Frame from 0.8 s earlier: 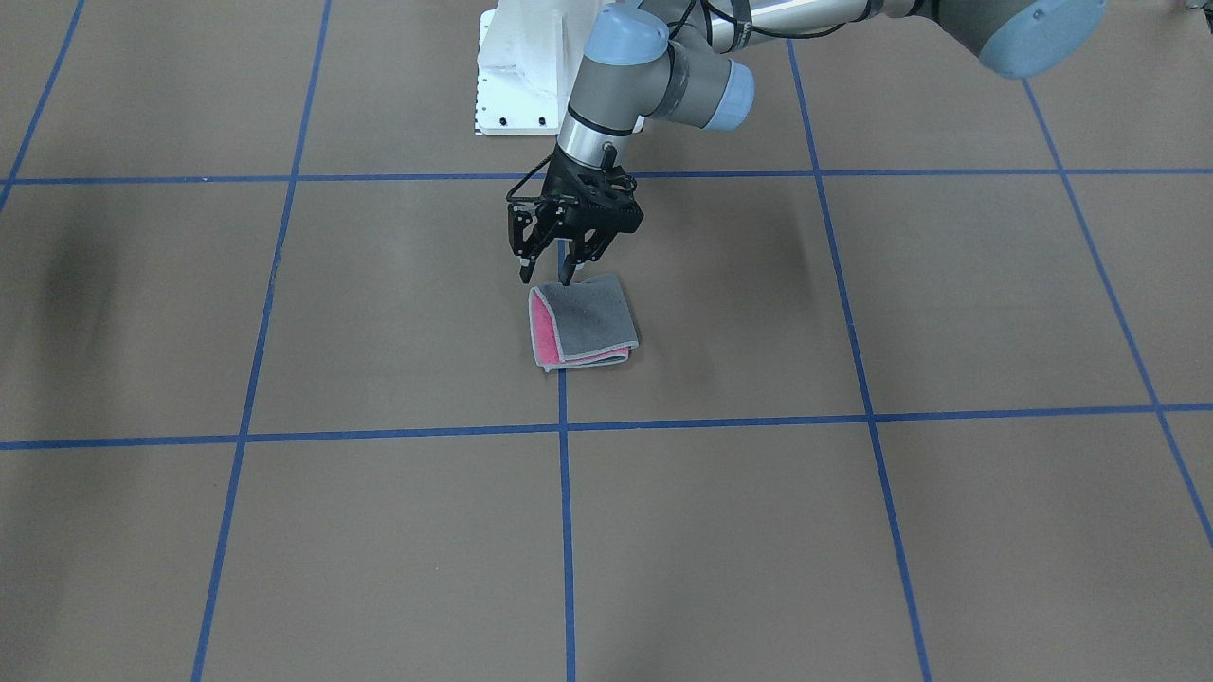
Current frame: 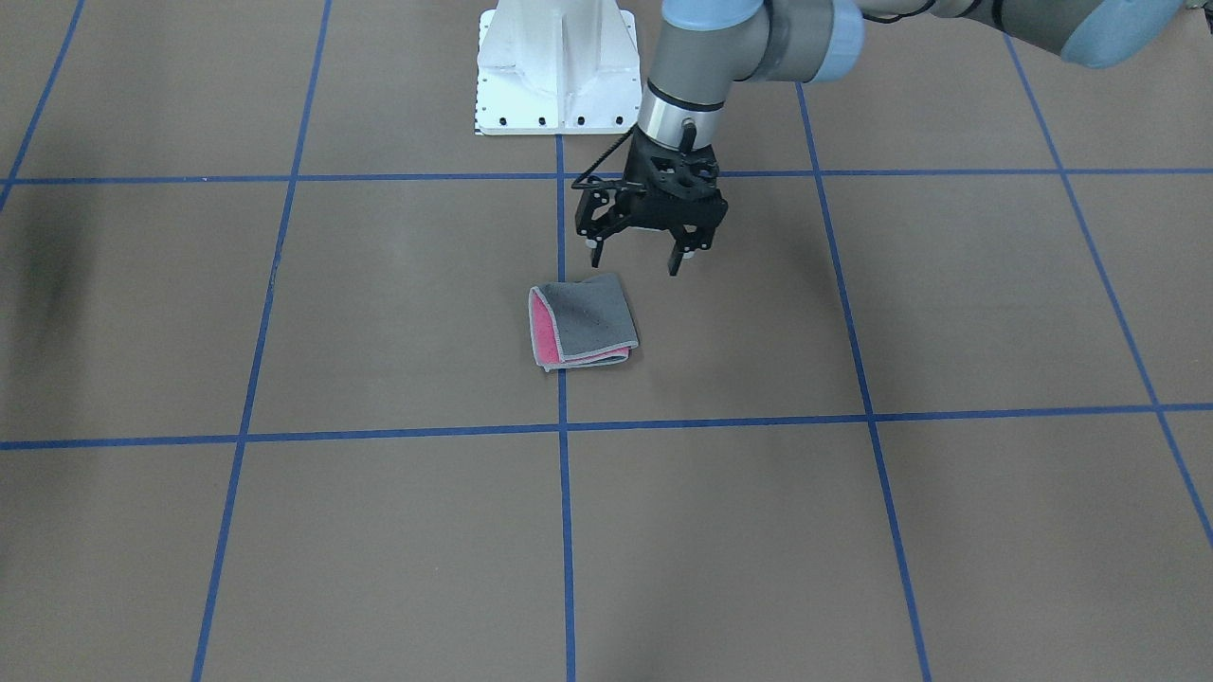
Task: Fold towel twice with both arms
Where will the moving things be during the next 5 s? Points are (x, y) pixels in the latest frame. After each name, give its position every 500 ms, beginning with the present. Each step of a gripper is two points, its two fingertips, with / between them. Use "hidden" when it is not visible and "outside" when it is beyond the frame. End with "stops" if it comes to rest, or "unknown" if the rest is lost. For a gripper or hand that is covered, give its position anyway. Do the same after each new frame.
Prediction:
robot's left gripper: (669, 278)/(598, 270) (882, 310)/(803, 296) (1153, 300)/(1066, 279) outside outside outside stops

